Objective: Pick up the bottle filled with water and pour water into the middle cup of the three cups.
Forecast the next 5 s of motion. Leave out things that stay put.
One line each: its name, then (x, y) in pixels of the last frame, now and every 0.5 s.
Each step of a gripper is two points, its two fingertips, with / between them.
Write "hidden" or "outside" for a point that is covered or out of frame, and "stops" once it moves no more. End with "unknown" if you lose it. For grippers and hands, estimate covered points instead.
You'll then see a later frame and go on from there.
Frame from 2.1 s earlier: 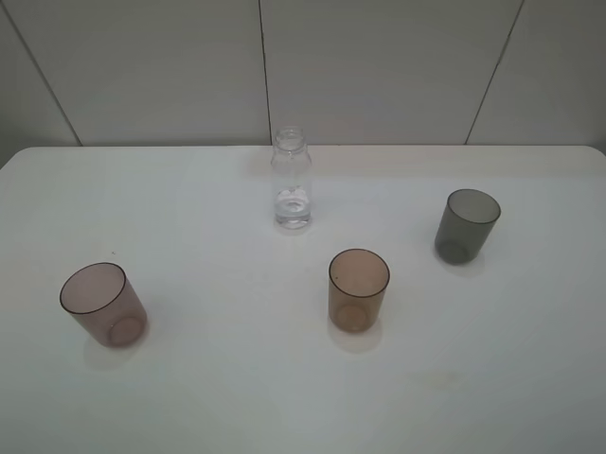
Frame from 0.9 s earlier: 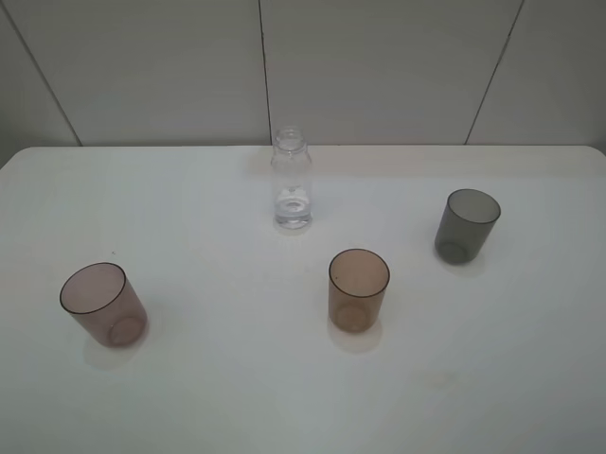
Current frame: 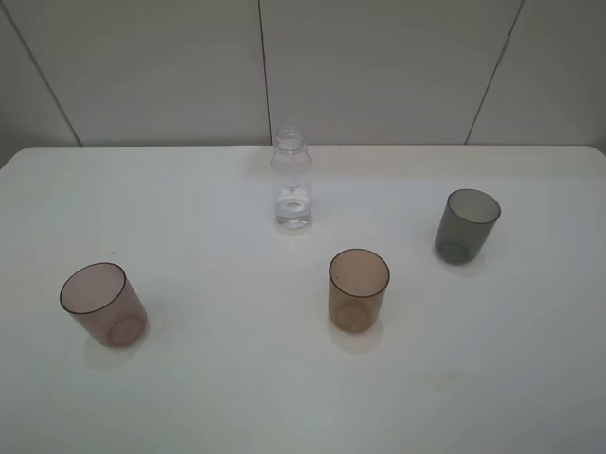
black robot gripper: outside outside (450, 140)/(476, 110) (358, 168)/(393, 140) (302, 194)/(344, 162) (269, 214)/(317, 178) (265, 218)/(316, 183) (258, 218)/(314, 184) stops

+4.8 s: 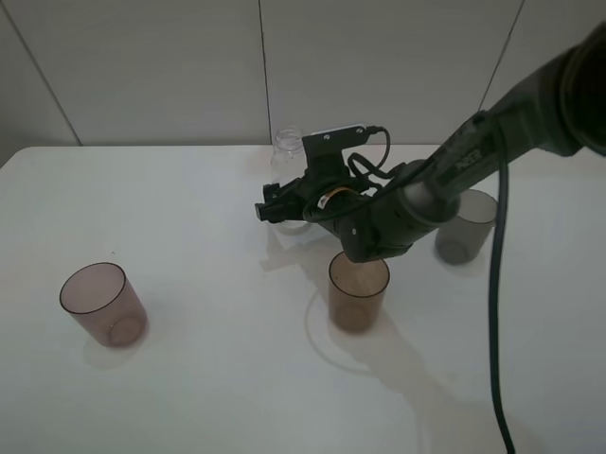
clear plastic bottle: (292, 179) (292, 179) (292, 179) (296, 178) (310, 155) (325, 126) (362, 135) (414, 175) (466, 214) (472, 237) (459, 258)
black robot gripper: (258, 213)/(314, 183) (259, 214)/(315, 184) (258, 207)/(312, 179) (257, 208)/(308, 183) (272, 191)/(320, 163) (292, 169)/(337, 137) (331, 187)/(378, 146) (387, 236)/(439, 184) (443, 286)/(499, 222) (456, 312)/(507, 235) (454, 339)/(492, 239)

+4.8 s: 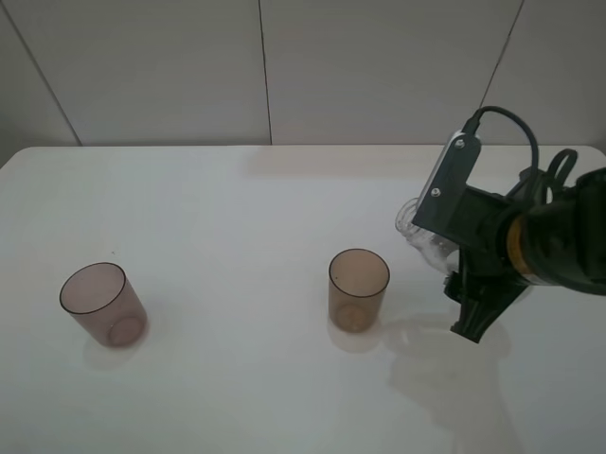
clear plastic bottle: (465, 253) (448, 268) (449, 264) (451, 260) (450, 252) (448, 239) (446, 232) (444, 226) (442, 220) (440, 214) (439, 210)
black robot gripper: (456, 332)/(496, 240) (449, 352)/(483, 236) (455, 348)/(481, 221) (461, 344)/(479, 205) (464, 338)/(477, 188) (465, 329)/(470, 171) (466, 323)/(464, 163) (466, 317)/(457, 156) (467, 310)/(450, 149) (468, 302)/(443, 143) (470, 294)/(437, 139)

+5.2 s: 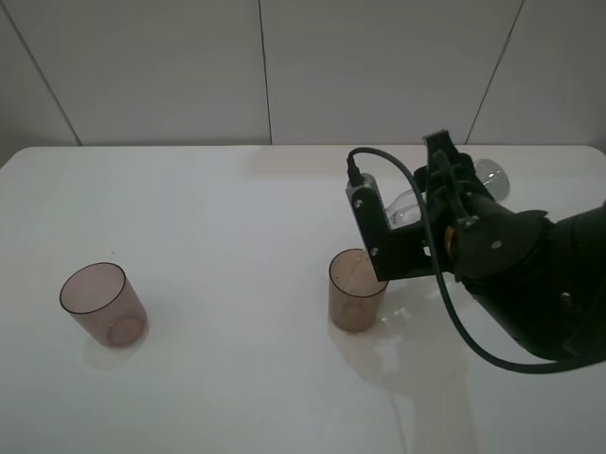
clear plastic bottle: (438, 208) (441, 202) (442, 200) (443, 198) (444, 196) (443, 194) (435, 197) (428, 198) (430, 196) (425, 192) (383, 161)
black robot gripper: (471, 290)/(434, 137) (476, 283)/(435, 130) (477, 281)/(432, 130) (479, 278)/(431, 128) (480, 275)/(430, 126) (479, 273)/(427, 125) (472, 276)/(416, 129) (464, 279)/(406, 133) (467, 275)/(409, 129) (462, 273)/(406, 123) (416, 256)/(387, 81)

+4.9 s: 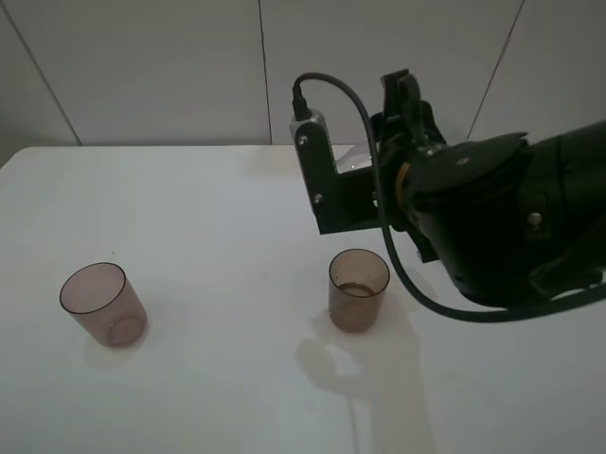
clear plastic bottle: (392, 162) (337, 159) (282, 155) (261, 143) (266, 131) (280, 158) (290, 179) (291, 184) (292, 189) stops
black robot gripper: (426, 258)/(393, 77) (363, 246)/(359, 104) (301, 235)/(324, 131) (261, 208)/(298, 147) (247, 186)/(288, 153) (254, 203)/(299, 172) (259, 212)/(306, 182) (259, 203)/(306, 172) (259, 193)/(305, 162) (330, 163)/(364, 130) (443, 136)/(467, 101)

